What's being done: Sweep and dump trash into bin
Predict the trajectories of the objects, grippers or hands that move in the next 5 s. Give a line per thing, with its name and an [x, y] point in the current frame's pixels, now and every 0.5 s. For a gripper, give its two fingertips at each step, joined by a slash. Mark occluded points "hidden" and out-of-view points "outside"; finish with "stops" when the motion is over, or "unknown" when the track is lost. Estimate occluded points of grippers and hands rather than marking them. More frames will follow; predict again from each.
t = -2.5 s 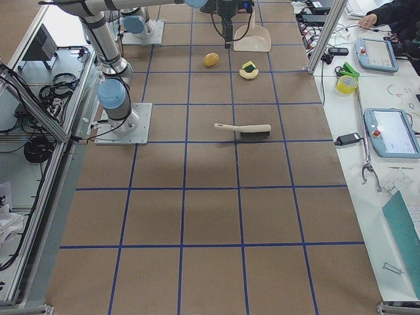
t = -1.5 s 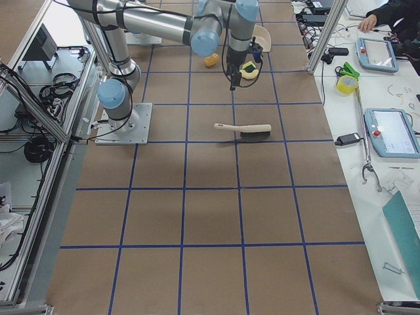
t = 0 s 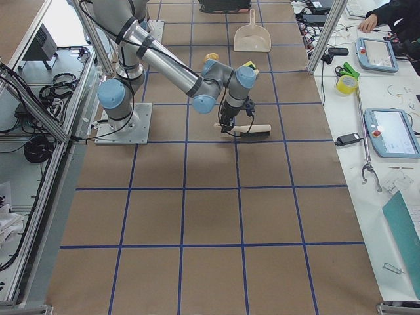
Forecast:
cream hand brush with black bristles: [247, 130] [247, 128] [249, 111] [251, 94] [250, 85] [249, 79] [247, 75] [245, 74] [242, 73] [248, 67] [254, 57]
yellow and green sponge: [249, 67] [249, 67] [249, 67] [249, 67] [249, 67] [249, 67] [249, 67] [249, 67] [249, 66] [249, 59] [252, 48]
pale yellow curved peel: [249, 74] [249, 74] [249, 74] [249, 74] [249, 74] [249, 74] [249, 74] [249, 73] [249, 72] [250, 64] [254, 53]
robot's left gripper: outside [232, 0]/[246, 1] [240, 8]/[255, 7] [245, 15]/[259, 14] [245, 19]/[258, 19] [247, 21]/[258, 21] [251, 17]/[256, 17] [251, 18]/[256, 17] [252, 20]/[257, 20] stops
robot's right gripper: [221, 124]/[222, 133] [222, 126]/[222, 131] [226, 120]/[227, 125] [228, 93]/[228, 97] [226, 77]/[226, 80] [225, 71]/[225, 75] [225, 71]/[225, 74] [223, 70]/[223, 73] [221, 69]/[220, 72] [227, 62]/[226, 65] [232, 50]/[231, 53]

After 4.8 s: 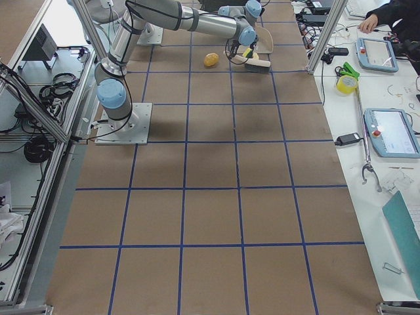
cream hand brush with black bristles: [253, 63] [254, 49] [248, 46] [242, 45] [231, 49] [214, 60] [203, 64] [200, 62] [204, 56] [214, 49] [221, 45]
beige dustpan: [255, 38] [255, 38] [253, 38] [252, 38] [245, 39] [232, 40] [224, 40] stops
yellow and green sponge: [249, 53] [257, 41] [257, 39] [256, 37] [250, 37] [237, 38] [229, 39] [226, 40] [225, 39] [224, 36] [224, 35]
pale yellow curved peel: [251, 57] [258, 46] [258, 44] [257, 43] [250, 43] [237, 45] [229, 46] [226, 46] [225, 45] [225, 41] [224, 40]
orange potato-like lump: [211, 60] [211, 60] [211, 60] [211, 60] [211, 60] [211, 60] [211, 60] [211, 59] [216, 54] [225, 46] [231, 42]
robot's left gripper: [251, 21]/[256, 21] [251, 21]/[256, 21] [251, 21]/[256, 21] [251, 21]/[256, 21] [245, 21]/[249, 20] [231, 23]/[235, 23] [220, 23]/[225, 23] stops
robot's right gripper: [230, 55]/[230, 58] [232, 41]/[231, 44] [232, 33]/[231, 36] [227, 38]/[226, 41] [206, 44]/[206, 47] [188, 54]/[187, 57] [178, 52]/[176, 54] [176, 49]/[174, 52] [184, 50]/[182, 53] [196, 41]/[195, 44] [197, 40]/[197, 43]

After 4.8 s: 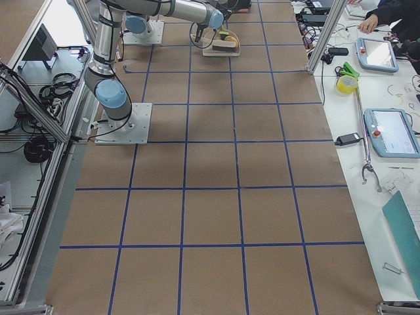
cream hand brush with black bristles: [220, 44] [224, 47] [229, 52] [247, 75] [262, 97] [260, 116] [258, 130] [256, 132] stops
beige dustpan: [221, 41] [222, 40] [223, 39] [227, 23] [231, 10] hidden hidden hidden hidden hidden hidden
yellow and green sponge: [224, 35] [224, 35] [225, 34] [230, 19] [235, 7] hidden hidden hidden hidden hidden hidden
pale yellow curved peel: [224, 39] [224, 40] [225, 40] [230, 26] [234, 14] hidden hidden hidden hidden hidden hidden
orange potato-like lump: [230, 41] [232, 42] [233, 42] [238, 27] [242, 15] hidden hidden hidden hidden hidden hidden
robot's left gripper: [218, 24]/[223, 24] [219, 24]/[224, 24] [220, 25]/[225, 24] [224, 17]/[229, 17] outside outside outside outside outside outside outside
robot's right gripper: [197, 39]/[197, 42] [197, 43]/[197, 46] [206, 50]/[207, 53] [226, 71]/[226, 74] [238, 97]/[238, 101] [238, 120]/[238, 124] [232, 128]/[232, 133] [230, 131]/[230, 135] [229, 130]/[230, 137] [231, 128]/[232, 137] [242, 107]/[244, 122]

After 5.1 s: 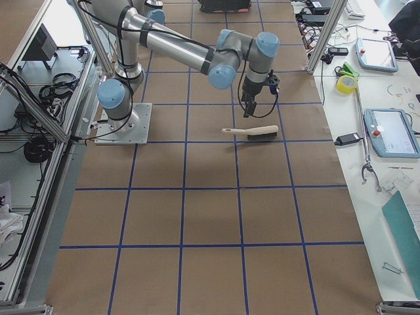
beige dustpan: hidden hidden hidden [245, 9] [250, 22] [254, 30] [255, 33] [254, 34] stops
robot's left gripper: outside outside outside outside [249, 8]/[254, 8] [253, 15]/[257, 15] [252, 19]/[256, 19] [251, 20]/[256, 20] [250, 19]/[255, 19] [247, 16]/[257, 16] [249, 7]/[261, 8]
robot's right gripper: [243, 102]/[245, 117] [234, 64]/[235, 78] [223, 37]/[223, 50] [220, 32]/[221, 45] stops

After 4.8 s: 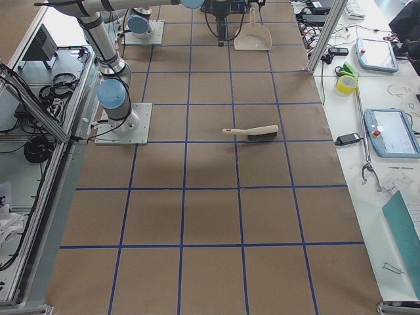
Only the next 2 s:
robot's left gripper: [248, 11]/[259, 11] [246, 2]/[259, 4] outside outside outside

